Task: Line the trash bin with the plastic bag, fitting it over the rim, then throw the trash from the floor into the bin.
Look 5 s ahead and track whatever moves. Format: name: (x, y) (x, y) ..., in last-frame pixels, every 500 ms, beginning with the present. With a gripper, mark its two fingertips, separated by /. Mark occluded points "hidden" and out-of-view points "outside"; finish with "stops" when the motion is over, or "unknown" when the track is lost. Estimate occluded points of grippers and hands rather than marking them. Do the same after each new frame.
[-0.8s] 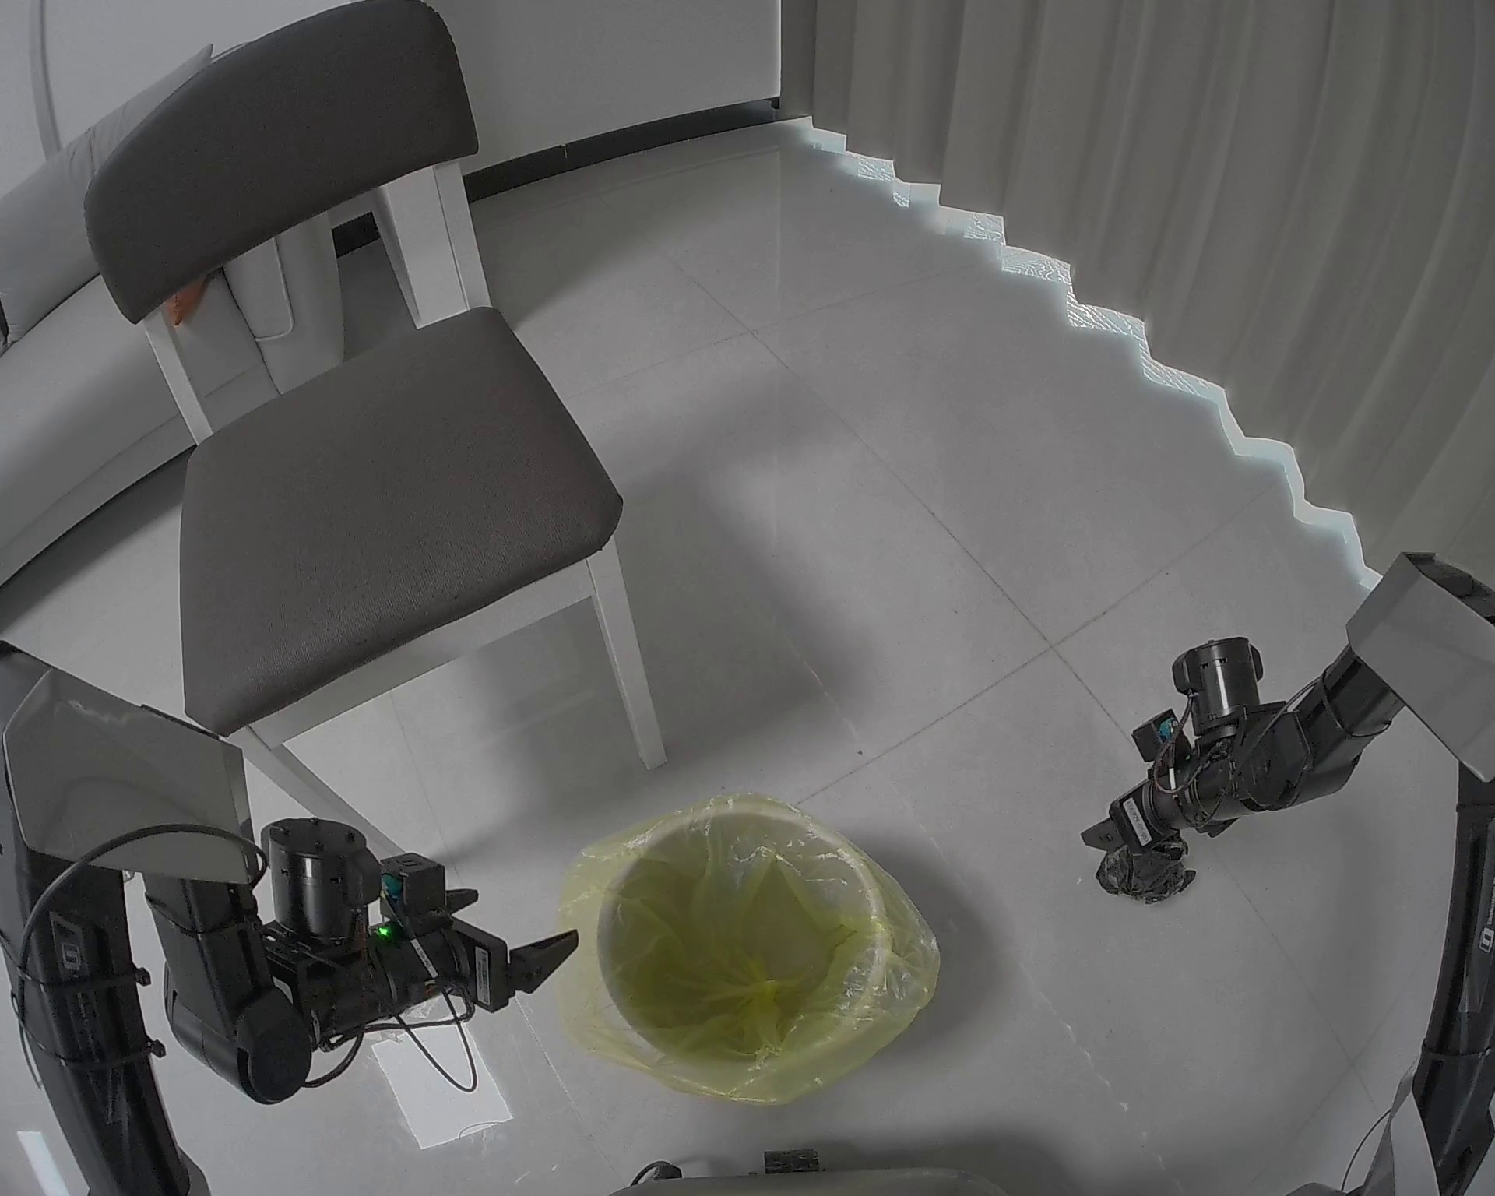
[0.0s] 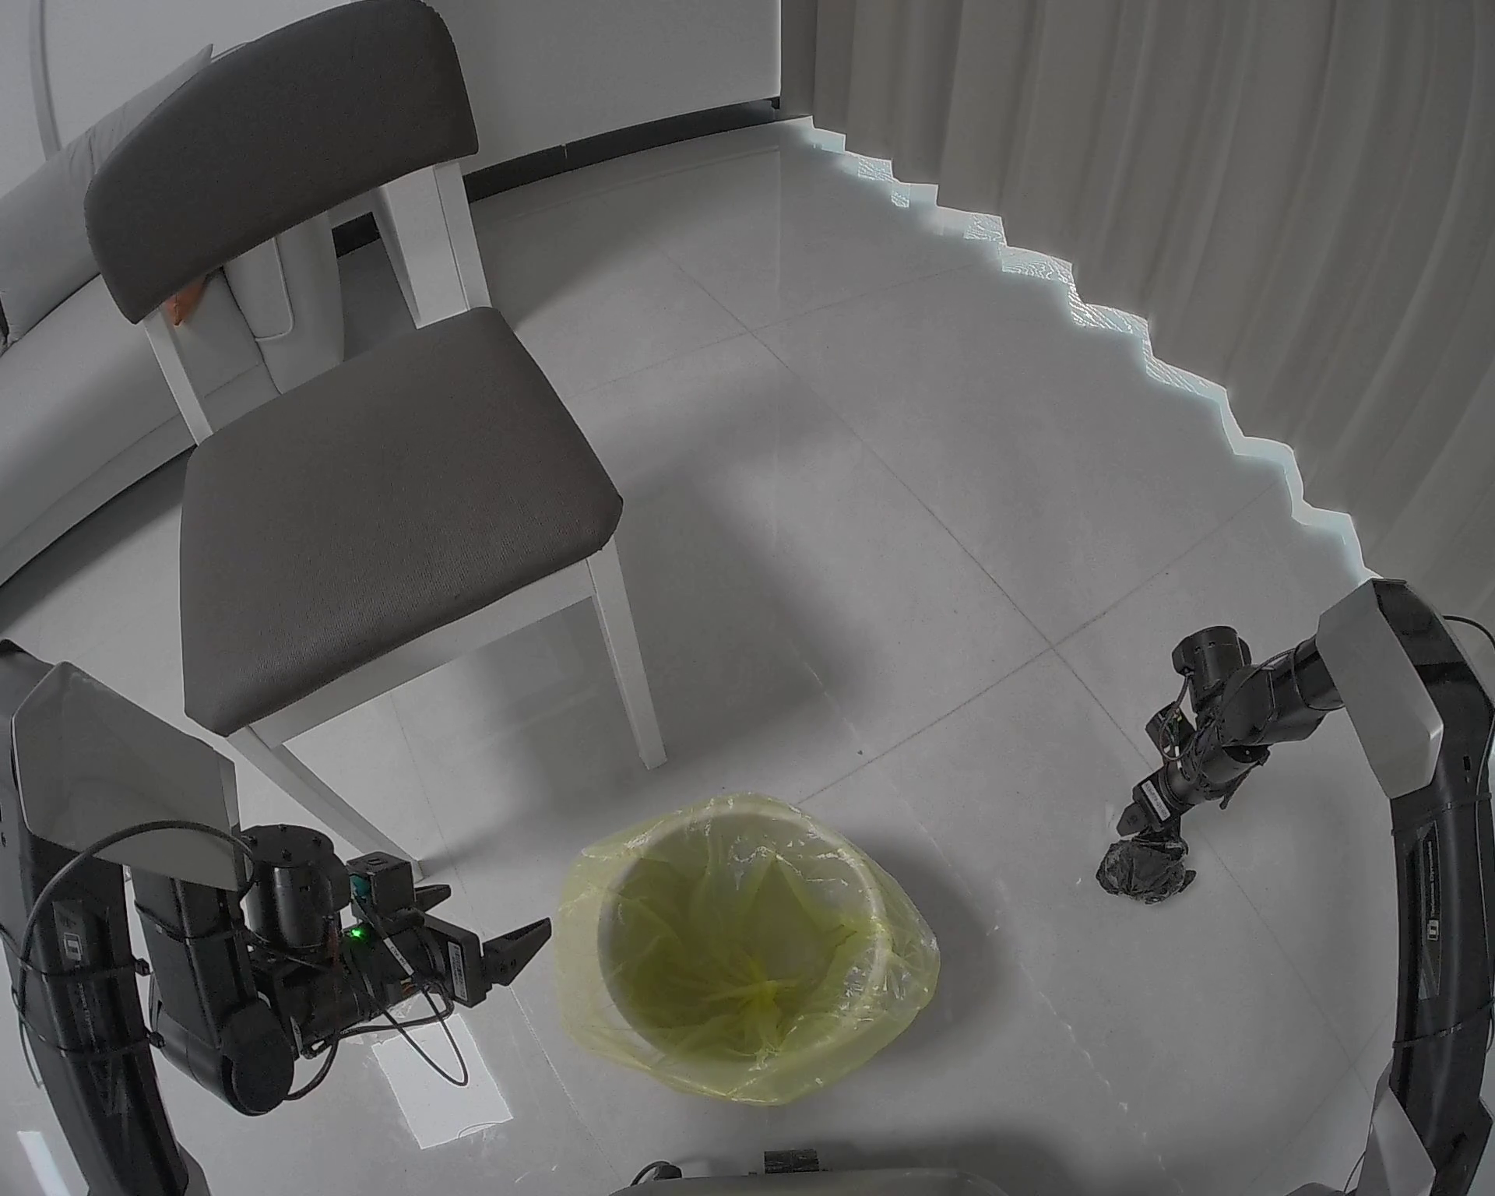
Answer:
crumpled black and white plastic trash: (1145, 867) (1145, 867) (1147, 869) (1113, 815) (1079, 761) (916, 830) (760, 956) (727, 972) (743, 992) (744, 977) (741, 979)
robot's left gripper: (452, 899)/(548, 936) (461, 899)/(557, 936) (460, 901)/(555, 935) (456, 900)/(551, 928) (435, 871)/(532, 895) (396, 848)/(497, 866) (386, 819)/(491, 823) (378, 805)/(477, 808) (374, 796)/(470, 793) (376, 795)/(465, 779) (386, 799)/(473, 781)
robot's right gripper: (1127, 829)/(1192, 786) (1128, 850)/(1191, 803) (1165, 855)/(1167, 852) (1196, 848)/(1199, 845) (1188, 724)/(1192, 719) (934, 690)/(939, 683) (791, 909)/(795, 902) (761, 926)/(765, 920) (792, 997)/(795, 991) (774, 944)/(777, 939) (754, 959)/(757, 954)

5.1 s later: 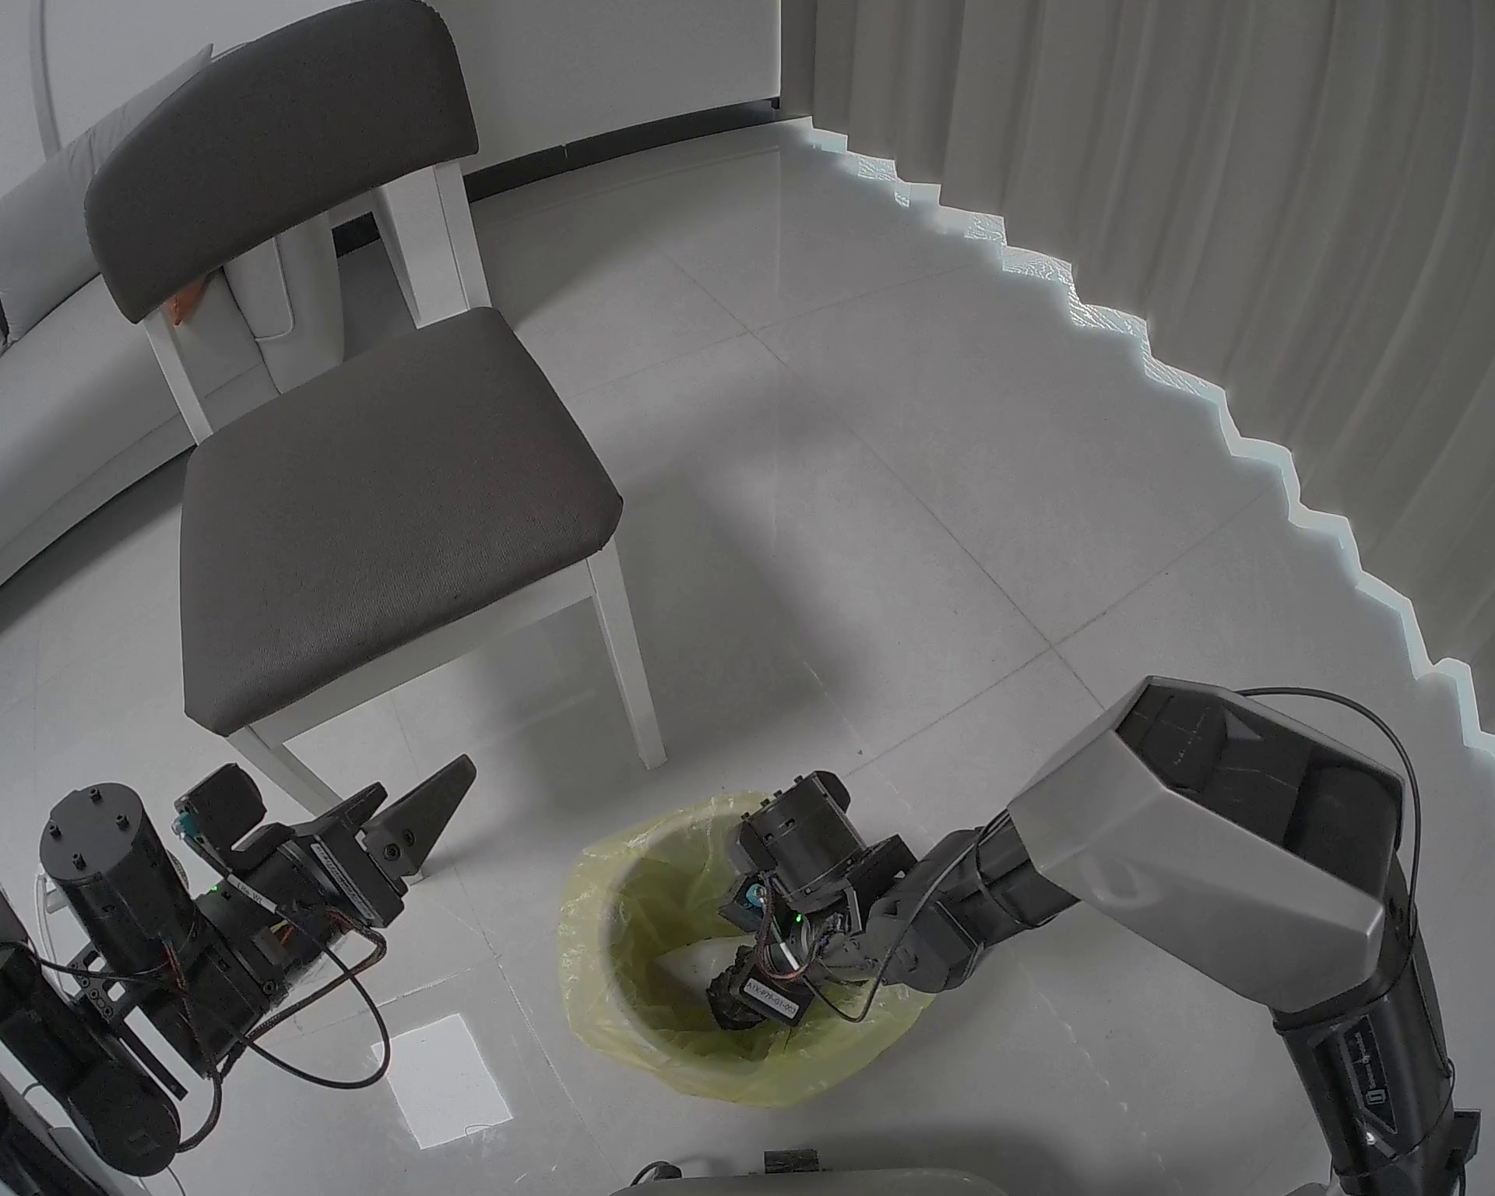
crumpled black and white plastic trash: (740, 981) (752, 976) (758, 978) (766, 977) stops
robot's left gripper: (385, 799)/(473, 780) (384, 802)/(469, 778) (385, 802)/(470, 778) (388, 809)/(472, 782) (360, 780)/(452, 771) (280, 765)/(383, 784) (164, 887)/(260, 941) (101, 994)/(213, 1069) (84, 1003)/(194, 1065) stops
robot's right gripper: (755, 959)/(758, 954) (767, 953)/(770, 949) (759, 960)/(776, 937) (736, 967)/(802, 874) (789, 789)/(889, 679) (1195, 525)/(1303, 478) outside outside outside outside (1427, 984)/outside

